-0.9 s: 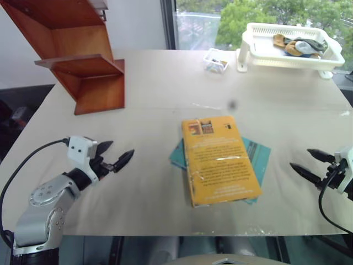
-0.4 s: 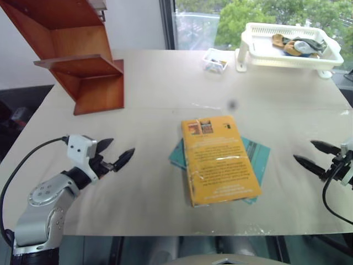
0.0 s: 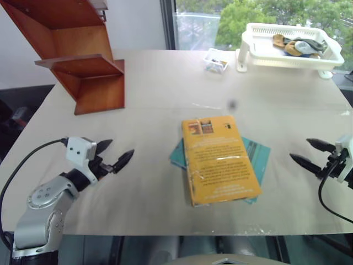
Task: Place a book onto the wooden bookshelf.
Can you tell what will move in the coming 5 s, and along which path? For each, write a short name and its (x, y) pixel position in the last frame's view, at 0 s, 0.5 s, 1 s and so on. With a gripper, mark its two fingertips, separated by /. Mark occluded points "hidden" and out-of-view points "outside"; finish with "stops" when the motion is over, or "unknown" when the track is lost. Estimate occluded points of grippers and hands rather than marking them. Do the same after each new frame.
yellow book: (216, 157) (216, 157) (201, 151) (201, 151) (185, 152) (176, 153) (177, 152) (178, 148) (179, 146) (180, 133) (160, 40)
teal book: (221, 156) (221, 156) (204, 149) (204, 149) (204, 149) (204, 149) (204, 148) (206, 147) stops
left gripper: (113, 140)/(134, 150) (121, 140)/(132, 163) (114, 137)/(124, 161) (109, 135)/(119, 160) (105, 140)/(116, 165) (115, 146)/(123, 165) (147, 154)/(142, 156) (152, 150)/(148, 153) (156, 147)/(153, 151) (153, 140)/(150, 144) (135, 50)/(131, 53)
right gripper: (306, 139)/(290, 154) (280, 150)/(270, 170) (253, 139)/(247, 161) (247, 121)/(240, 145) (220, 120)/(215, 145) (220, 119)/(216, 145) (255, 121)/(251, 148) (259, 127)/(255, 155) (261, 131)/(258, 161) (265, 127)/(261, 157) (274, 93)/(273, 120)

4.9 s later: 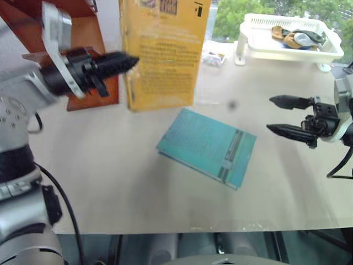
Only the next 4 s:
yellow book: (164, 47) (141, 14) (93, 29) (81, 34) (70, 40) (71, 40) (72, 41) (66, 43) (66, 42)
left gripper: (139, 59)/(136, 64) (117, 15)/(113, 10) (83, 33)/(81, 22) (70, 38)/(67, 25) (57, 43)/(54, 29) (90, 41)/(96, 37) (135, 39)/(154, 50) (124, 34)/(153, 38) (125, 50)/(156, 54)
right gripper: (269, 99)/(266, 126) (292, 72)/(301, 94) (292, 70)/(300, 92) (296, 69)/(303, 91) (301, 67)/(306, 89) (304, 67)/(309, 89) (308, 66)/(312, 88) (316, 66)/(317, 88) (307, 77)/(306, 98)

